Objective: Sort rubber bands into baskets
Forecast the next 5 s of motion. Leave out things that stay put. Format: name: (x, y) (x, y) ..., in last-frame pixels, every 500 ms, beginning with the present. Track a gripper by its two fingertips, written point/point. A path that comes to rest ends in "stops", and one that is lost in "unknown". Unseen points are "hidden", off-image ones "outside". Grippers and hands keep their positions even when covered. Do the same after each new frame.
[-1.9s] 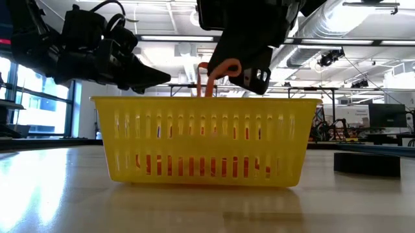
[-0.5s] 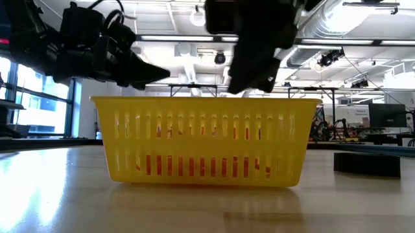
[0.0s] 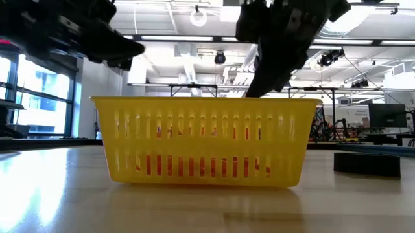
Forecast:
thin black rubber band: hidden hidden hidden hidden hidden hidden hidden (50, 133) (140, 91) hidden hidden
robot's left gripper: (146, 48)/(146, 48) (92, 22)/(92, 22) outside outside outside outside outside (73, 100)/(73, 100) (155, 71)/(155, 71) (201, 63)/(201, 63) (208, 99)/(208, 99)
robot's right gripper: (249, 97)/(249, 98) (265, 84)/(265, 84) (275, 93)/(275, 93) (279, 91)/(279, 91) (283, 89)/(283, 89) (284, 88)/(284, 88) (283, 89)/(283, 89) (283, 88)/(283, 88) (281, 86)/(281, 86) stops

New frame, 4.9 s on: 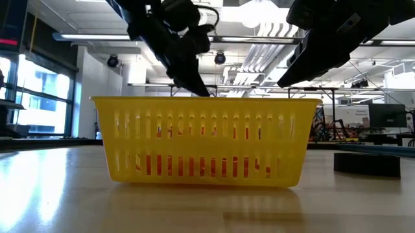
wide black rubber band: (367, 164) (367, 164) (367, 164) (367, 164) (367, 164) (367, 164) (367, 164) (363, 164) (331, 140) (279, 101) (223, 95)
robot's left gripper: (207, 95)/(207, 95) (213, 121)/(213, 121) (211, 133)/(211, 133) (215, 118)/(215, 117) (211, 66)/(211, 65) (185, 53)/(185, 53) (184, 55)/(184, 55) (185, 56)/(185, 56) (179, 63)/(179, 63) (175, 68)/(175, 68) (176, 68)/(176, 68)
robot's right gripper: (280, 85)/(280, 85) (279, 85)/(279, 85) (279, 85)/(279, 85) (279, 85)/(279, 85) (281, 86)/(281, 86) (323, 99)/(320, 104) (342, 145)/(339, 145) (356, 167)/(354, 166) (328, 150)/(328, 150) (280, 104)/(280, 104) (225, 95)/(225, 95)

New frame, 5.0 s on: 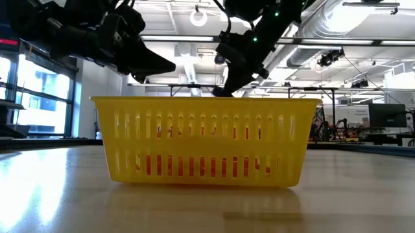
robot's right gripper: (225, 95)/(225, 95) (229, 98)/(229, 98) (227, 116)/(227, 116) (220, 121)/(220, 121) (219, 130)/(219, 130) (217, 132)/(220, 130) (216, 106)/(216, 106) (207, 94)/(207, 94) (236, 110)/(236, 110) (270, 114)/(270, 115) (286, 148)/(288, 144)

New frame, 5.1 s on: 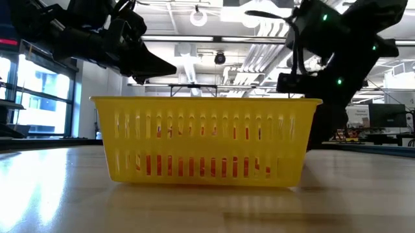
orange rubber band: hidden hidden hidden hidden (258, 50) (247, 65) (235, 79) (228, 92) (229, 105) (223, 112) (219, 124)
robot's right gripper: (288, 157)/(291, 151) (280, 162)/(282, 159) (289, 157)/(289, 157) (278, 82)/(278, 82) (255, 9)/(255, 9) (231, 50)/(231, 50) (230, 68)/(230, 68) (231, 72)/(231, 72) (226, 87)/(226, 87) (220, 92)/(220, 92) (218, 90)/(217, 96)

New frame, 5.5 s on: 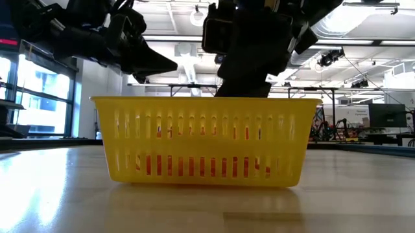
robot's left gripper: (177, 67)/(177, 67) (179, 58)/(179, 58) (179, 53)/(179, 53) (172, 49)/(172, 49) (159, 56)/(159, 56) (146, 53)/(146, 53) (141, 53)/(141, 53) (130, 45)/(130, 45) (117, 47)/(117, 47) (111, 59)/(111, 59) (113, 66)/(113, 66)
robot's right gripper: (222, 78)/(219, 99) (237, 73)/(234, 80) (231, 96)/(231, 96) (254, 84)/(254, 84) (269, 77)/(269, 77) (292, 75)/(292, 75) (301, 82)/(301, 82) (304, 71)/(304, 71) (308, 70)/(308, 70) (318, 69)/(318, 69) (315, 71)/(315, 71)

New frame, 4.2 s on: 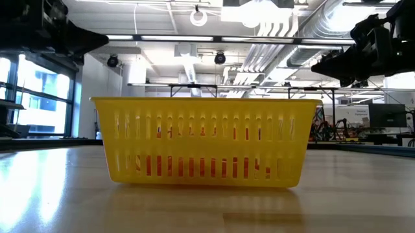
robot's left gripper: (110, 41)/(110, 41) (113, 63)/(113, 63) stops

